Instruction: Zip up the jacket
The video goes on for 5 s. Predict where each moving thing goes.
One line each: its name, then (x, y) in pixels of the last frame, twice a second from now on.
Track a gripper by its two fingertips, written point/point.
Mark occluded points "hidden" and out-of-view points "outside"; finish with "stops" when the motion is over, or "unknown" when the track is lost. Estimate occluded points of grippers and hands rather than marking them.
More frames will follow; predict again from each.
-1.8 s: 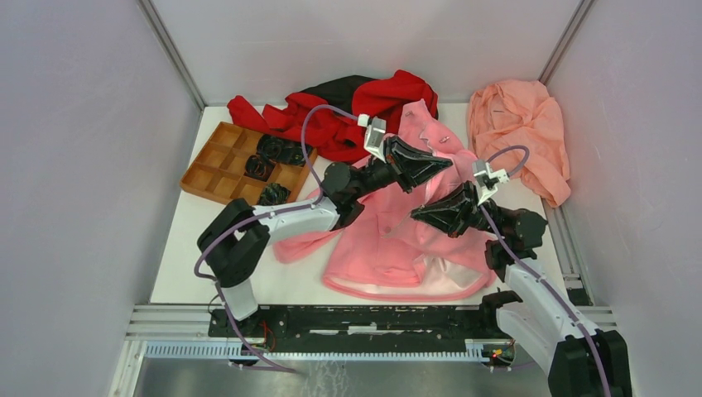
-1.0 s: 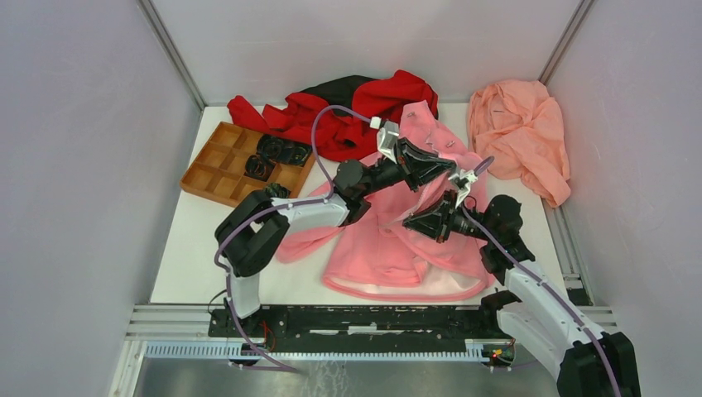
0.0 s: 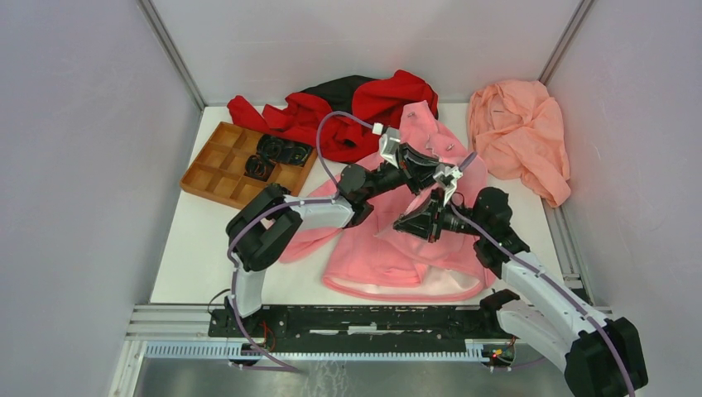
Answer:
robot's left gripper: (455, 164)/(455, 164) (453, 163)/(453, 163) (454, 167)/(454, 167) (426, 173)/(431, 181) (384, 185)/(401, 194) (379, 227)/(398, 228) (390, 222)/(398, 222) (405, 220)/(405, 220) (404, 211)/(404, 211) (401, 203)/(401, 203) (409, 203)/(409, 203)
robot's right gripper: (393, 225)/(393, 225) (395, 225)/(395, 225) (393, 230)/(393, 230) (399, 237)/(399, 237) (399, 242)/(399, 242) (395, 242)/(395, 242) (394, 244)/(394, 244) (388, 247)/(388, 247) (390, 254)/(390, 254) (389, 244)/(389, 244) (383, 244)/(383, 244)

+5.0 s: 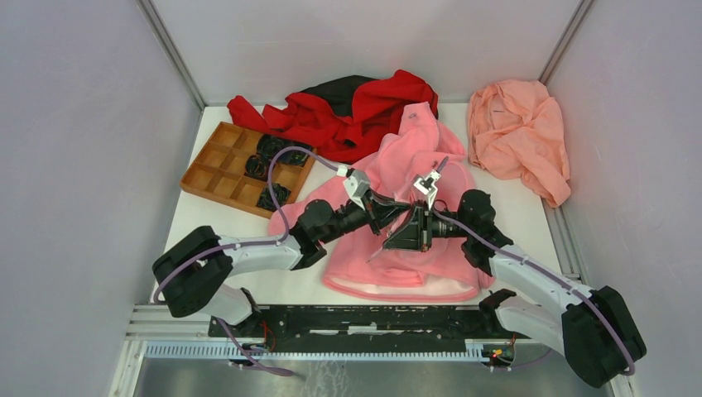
robot's left gripper: (409, 203)/(409, 203) (407, 203)/(407, 203) (411, 202)/(411, 202) (402, 205)/(402, 207) (359, 209)/(370, 218) (356, 232)/(366, 231) (374, 241)/(385, 237) (387, 241)/(387, 241) (386, 232)/(386, 232) (374, 227)/(374, 227) (381, 227)/(381, 227)
robot's right gripper: (383, 244)/(383, 244) (388, 252)/(388, 252) (380, 248)/(380, 248) (384, 254)/(384, 254) (384, 259)/(384, 259) (385, 263)/(385, 263) (384, 263)/(384, 263) (383, 266)/(383, 266) (371, 268)/(371, 268) (376, 264)/(376, 264) (370, 272)/(370, 272)

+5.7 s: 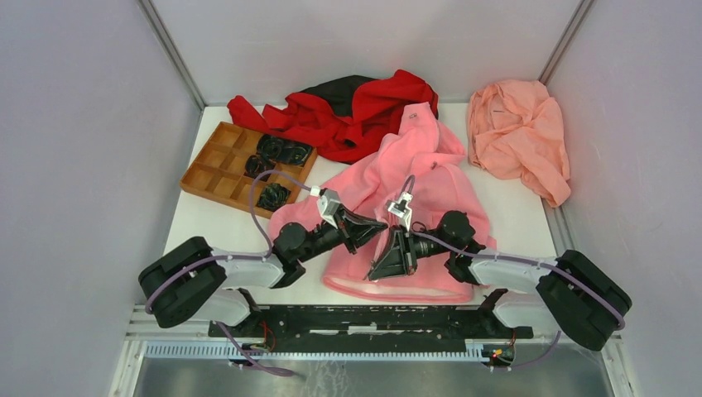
robot's left gripper: (386, 222)/(386, 222) (383, 210)/(383, 210) (392, 211)/(392, 211) (399, 212)/(399, 212) (393, 203)/(393, 203) (402, 208)/(402, 208) (402, 209)/(402, 209) (375, 215)/(384, 221) (356, 236)/(373, 239) (359, 241)/(366, 242) (370, 242)/(370, 242)
robot's right gripper: (368, 276)/(368, 276) (377, 279)/(377, 279) (376, 278)/(376, 278) (367, 274)/(367, 274) (381, 269)/(381, 269) (371, 264)/(371, 264) (381, 272)/(381, 272) (379, 271)/(379, 271) (369, 270)/(369, 270) (366, 272)/(366, 272) (353, 272)/(353, 272)

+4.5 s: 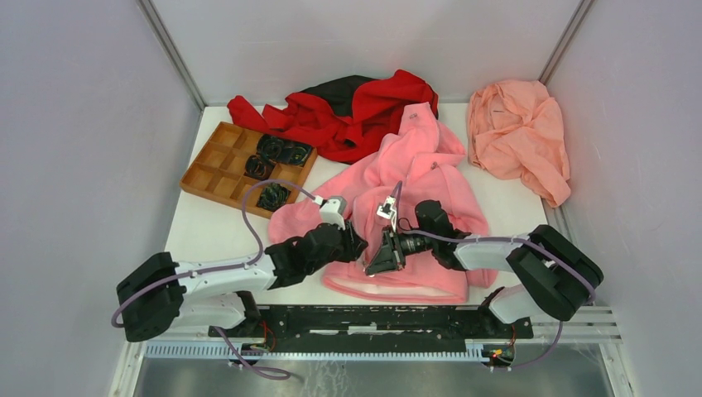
robot's left gripper: (361, 241)/(365, 242) (371, 243)/(371, 243) (361, 244)/(361, 244) (363, 244)/(363, 244) (362, 245)/(362, 245) (361, 244)/(361, 244) (366, 238)/(366, 238) (379, 230)/(379, 230) (386, 221)/(386, 221) (400, 214)/(400, 214) (409, 207)/(409, 207)
robot's right gripper: (366, 272)/(366, 272) (353, 274)/(353, 274) (364, 280)/(364, 280) (359, 277)/(359, 277) (363, 282)/(363, 282) (362, 281)/(362, 281) (368, 284)/(364, 272) (400, 268)/(393, 245) (410, 246)/(409, 218) (407, 238)/(407, 219) (409, 239)/(410, 225)

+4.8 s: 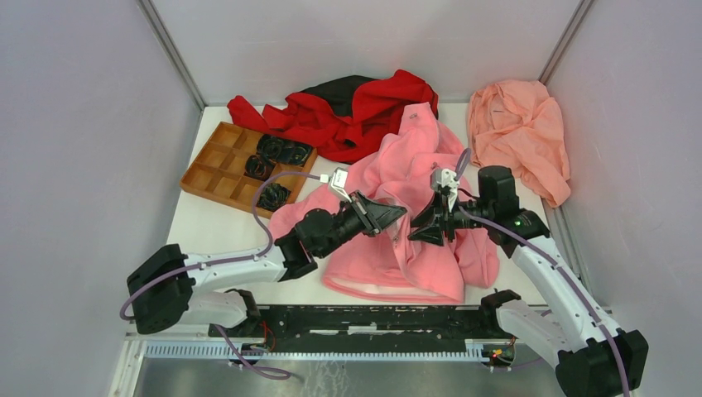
robot's left gripper: (405, 208)/(405, 208) (412, 207)/(412, 207) (412, 203)/(412, 203) (442, 201)/(442, 201) (460, 198)/(460, 198) (461, 187)/(461, 187) (463, 180)/(463, 180) (462, 180)/(462, 180) (456, 181)/(456, 181) (446, 193)/(446, 193) (455, 206)/(455, 206)
robot's right gripper: (408, 235)/(409, 224) (410, 236)/(410, 231) (432, 214)/(432, 213) (467, 215)/(467, 215) (488, 211)/(489, 207) (497, 202)/(504, 185) (482, 226)/(491, 204) (488, 208)/(500, 195) (495, 190)/(506, 182) (492, 192)/(492, 192) (497, 201)/(497, 201)

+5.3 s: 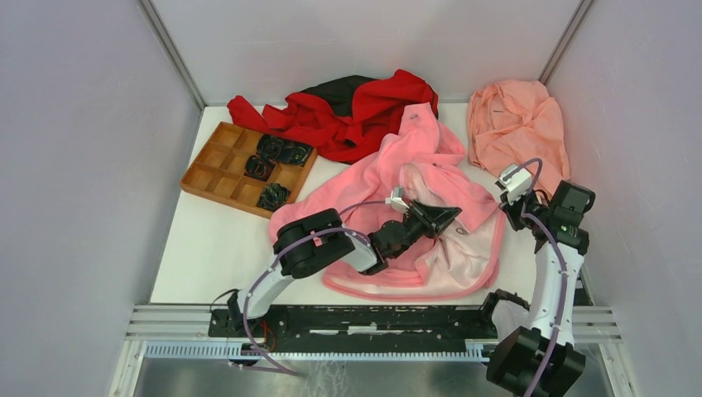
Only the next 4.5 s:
robot's left gripper: (460, 209)/(460, 209) (465, 212)/(465, 212) (466, 213)/(466, 213) (472, 210)/(472, 210) (473, 211)/(473, 211) (472, 212)/(472, 211) (446, 218)/(451, 215) (416, 233)/(423, 236) (357, 223)/(370, 234) (331, 239)/(346, 247)
robot's right gripper: (501, 204)/(501, 204) (495, 217)/(502, 209) (493, 220)/(505, 203) (483, 221)/(495, 203) (483, 221)/(493, 207) (482, 217)/(482, 217) (468, 217)/(469, 217) (455, 221)/(455, 220) (426, 222)/(426, 222) (384, 214)/(384, 214)

